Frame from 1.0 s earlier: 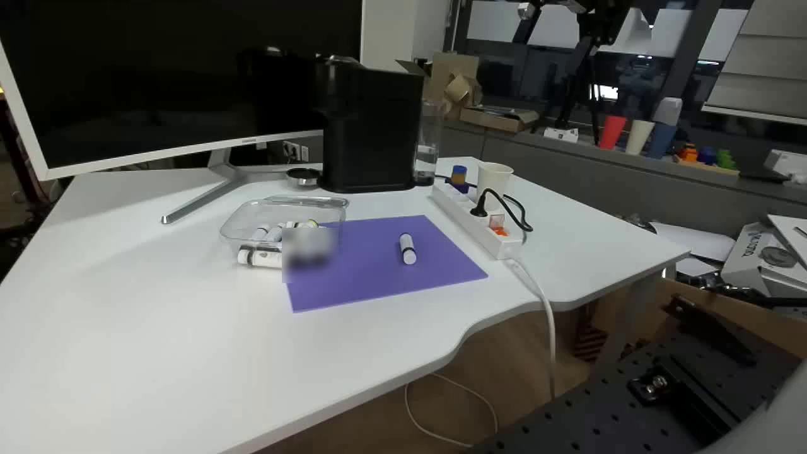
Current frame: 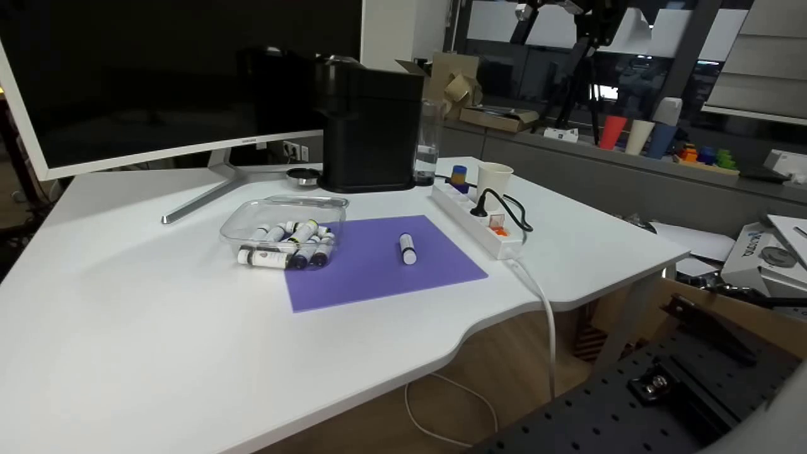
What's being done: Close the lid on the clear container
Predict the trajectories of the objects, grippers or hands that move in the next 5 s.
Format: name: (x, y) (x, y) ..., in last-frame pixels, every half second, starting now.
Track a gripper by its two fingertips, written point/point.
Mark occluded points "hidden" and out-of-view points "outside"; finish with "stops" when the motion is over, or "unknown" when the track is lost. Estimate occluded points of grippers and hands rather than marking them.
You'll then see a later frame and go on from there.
clear plastic container lid: (300, 207) (300, 207) (300, 207) (300, 207) (300, 207) (300, 207) (300, 207) (300, 207) (299, 201) (295, 179) (291, 163)
black robot gripper: (520, 44)/(579, 55) (465, 79)/(515, 107) (390, 127)/(432, 161) (358, 163)/(402, 188) (334, 172)/(371, 203) (317, 181)/(355, 208) (318, 188)/(355, 214) (317, 194)/(353, 218) (304, 177)/(340, 205) (297, 142)/(326, 178) (289, 114)/(313, 157)

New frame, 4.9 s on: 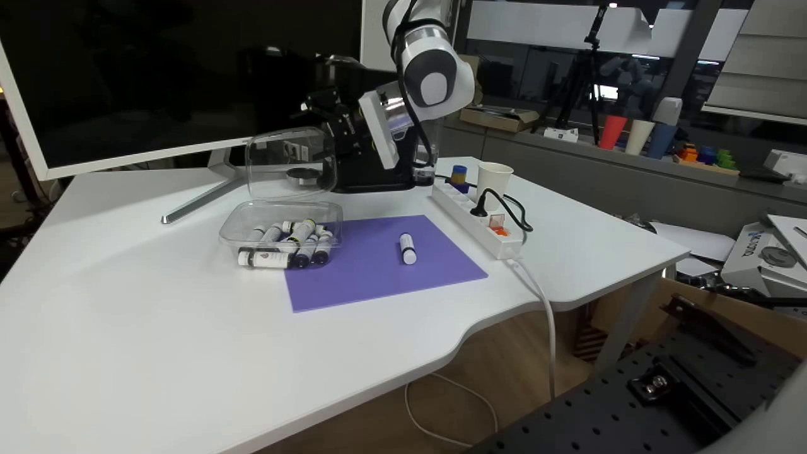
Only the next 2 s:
clear plastic container lid: (291, 163) (291, 163) (291, 163) (286, 199) (282, 219)
black robot gripper: (291, 116)/(315, 158) (284, 107)/(308, 154) (277, 97)/(301, 151) (271, 98)/(303, 154) (280, 99)/(324, 150)

